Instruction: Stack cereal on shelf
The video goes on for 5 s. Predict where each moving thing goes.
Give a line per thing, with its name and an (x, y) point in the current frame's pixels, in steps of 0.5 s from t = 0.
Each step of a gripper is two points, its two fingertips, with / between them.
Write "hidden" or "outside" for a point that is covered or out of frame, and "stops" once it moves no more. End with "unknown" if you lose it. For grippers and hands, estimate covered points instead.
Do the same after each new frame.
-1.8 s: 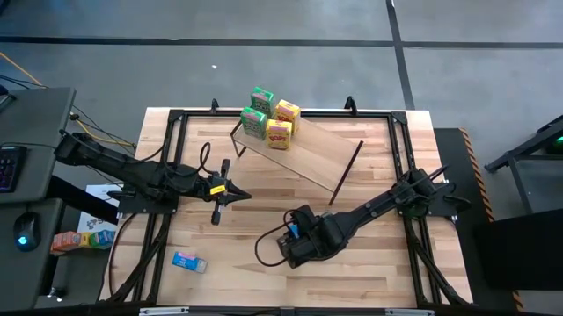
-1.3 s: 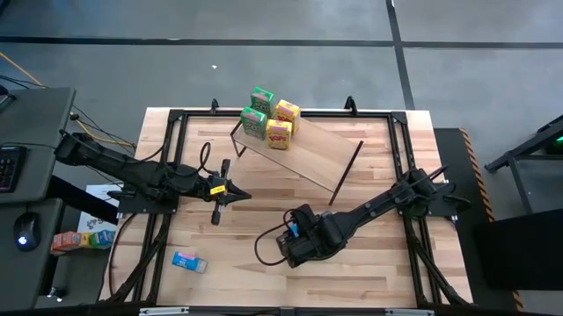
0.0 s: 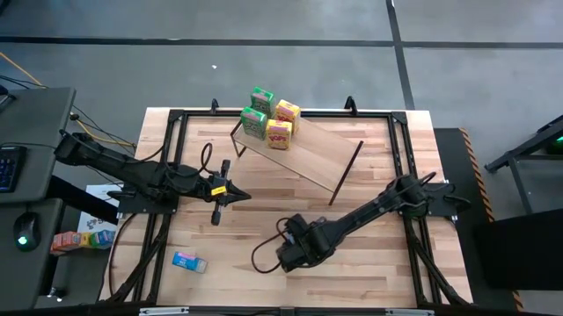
blue cereal box: (295, 232) hidden hidden (297, 165) (301, 156) (306, 145) (311, 133) stops
robot's left gripper: (251, 197)/(251, 197) (251, 197)/(251, 197) (251, 197)/(251, 197) (251, 197)/(251, 197) (251, 197)/(251, 197) (251, 197)/(251, 197) (254, 198)/(254, 198) (254, 194)/(254, 194) (254, 190)/(254, 190) (247, 183)/(247, 183) (233, 177)/(233, 177)
robot's right gripper: (290, 242)/(304, 233) (289, 241)/(301, 231) (294, 243)/(299, 237) (295, 190)/(300, 183) (313, 131)/(319, 126) (312, 131)/(316, 126) (308, 134)/(312, 128) (306, 139)/(314, 127) (317, 132)/(327, 118) (341, 147)/(352, 133) (338, 190)/(347, 175)

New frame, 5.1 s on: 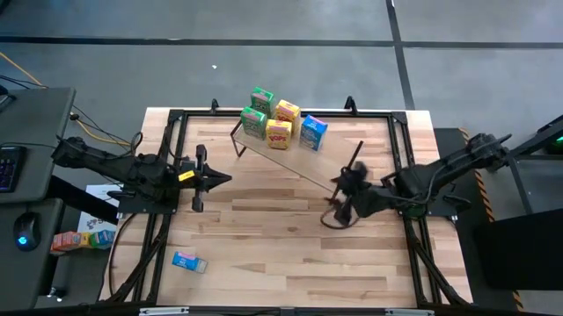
blue cereal box: (189, 262) (189, 262) (189, 262) (189, 262) (189, 262) (187, 263) (181, 276) (184, 281) (194, 275) (204, 269) (224, 249)
robot's left gripper: (232, 178)/(232, 178) (233, 179)/(233, 179) (234, 177)/(233, 185) (234, 187)/(229, 208) (215, 227)/(209, 247) (203, 253)/(197, 275) (193, 252)/(187, 273) (192, 253)/(189, 274) (178, 276)/(177, 281) (202, 264)/(202, 264) (251, 224)/(251, 224)
robot's right gripper: (325, 196)/(332, 180) (300, 201)/(303, 181) (300, 202)/(303, 182) (300, 203)/(302, 183) (300, 203)/(302, 183) (301, 204)/(303, 185) stops

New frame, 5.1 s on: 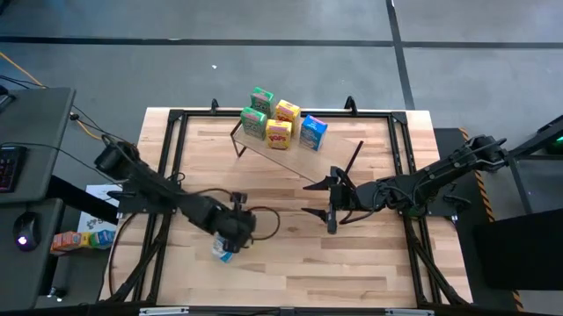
blue cereal box: (226, 247) (228, 243) (229, 241) (230, 241) (230, 241) (229, 242) (241, 232) (252, 222) stops
robot's left gripper: (249, 222)/(249, 222) (220, 254)/(220, 254) (215, 262)/(215, 262) (221, 255)/(221, 255) (221, 256)/(221, 256) (218, 261)/(218, 261) (219, 261)/(219, 261) (227, 247)/(227, 247) (232, 237)/(232, 237) (239, 234)/(239, 234) (243, 231)/(243, 231)
robot's right gripper: (301, 208)/(303, 189) (286, 217)/(287, 203) (253, 229)/(253, 229) (252, 226)/(252, 226) (246, 233)/(246, 233) (240, 240)/(240, 240) (236, 261)/(236, 261) (256, 226)/(256, 226) (262, 223)/(262, 223) (263, 223)/(263, 223) (280, 212)/(280, 212)

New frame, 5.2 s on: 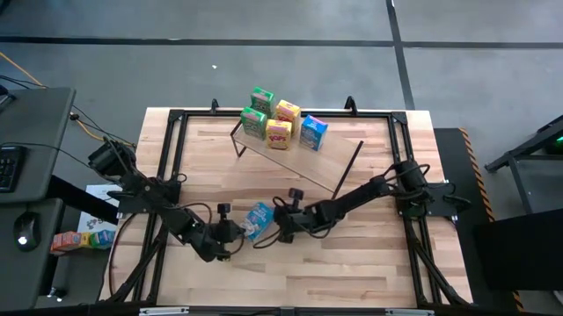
blue cereal box: (256, 222) (247, 226) (248, 232) (249, 230) (249, 228) stops
robot's left gripper: (245, 231)/(245, 231) (239, 237)/(239, 237) (236, 237)/(236, 237) (242, 230)/(242, 230) (234, 228)/(234, 228) (227, 216)/(227, 216) (217, 197)/(217, 197) (212, 185)/(212, 185) stops
robot's right gripper: (276, 211)/(276, 211) (261, 219)/(261, 219) (253, 243)/(253, 243) (247, 236)/(247, 236) (245, 231)/(245, 231) (242, 229)/(245, 212) (244, 222)/(260, 213) (244, 227)/(262, 223) (239, 226)/(256, 222) stops

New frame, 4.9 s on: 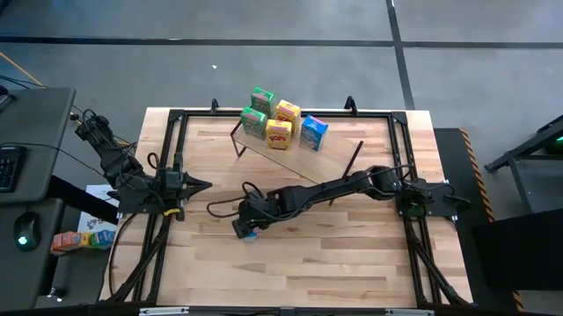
blue cereal box: (251, 226) (260, 223) (286, 194) (304, 157) (305, 146) stops
robot's left gripper: (212, 184)/(212, 184) (212, 184)/(212, 184) (212, 184)/(212, 184) (212, 182)/(212, 182) (212, 182)/(212, 182) (212, 182)/(212, 182) (212, 182)/(212, 182) (212, 185)/(212, 185) (224, 194)/(224, 194) (233, 197)/(233, 197) (229, 198)/(229, 198)
robot's right gripper: (240, 229)/(256, 221) (251, 227)/(255, 224) (281, 201)/(283, 196) (309, 158)/(313, 154) (305, 146)/(308, 142) (303, 145)/(311, 135) (309, 145)/(317, 133) (324, 170)/(329, 159) (339, 192)/(339, 192) (332, 195)/(332, 195) (343, 192)/(343, 192)

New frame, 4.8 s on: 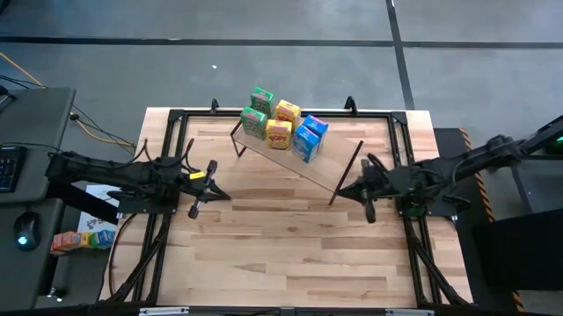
robot's left gripper: (231, 199)/(231, 199) (227, 199)/(227, 199) (227, 197)/(227, 197) (227, 197)/(227, 197) (227, 196)/(227, 196) (227, 197)/(227, 197) (227, 197)/(227, 197) (227, 196)/(227, 196) (219, 189)/(219, 189) stops
robot's right gripper: (337, 194)/(337, 194) (346, 194)/(346, 194) (349, 196)/(349, 196) (348, 194)/(348, 194) (346, 187)/(346, 187) (354, 189)/(354, 189) stops

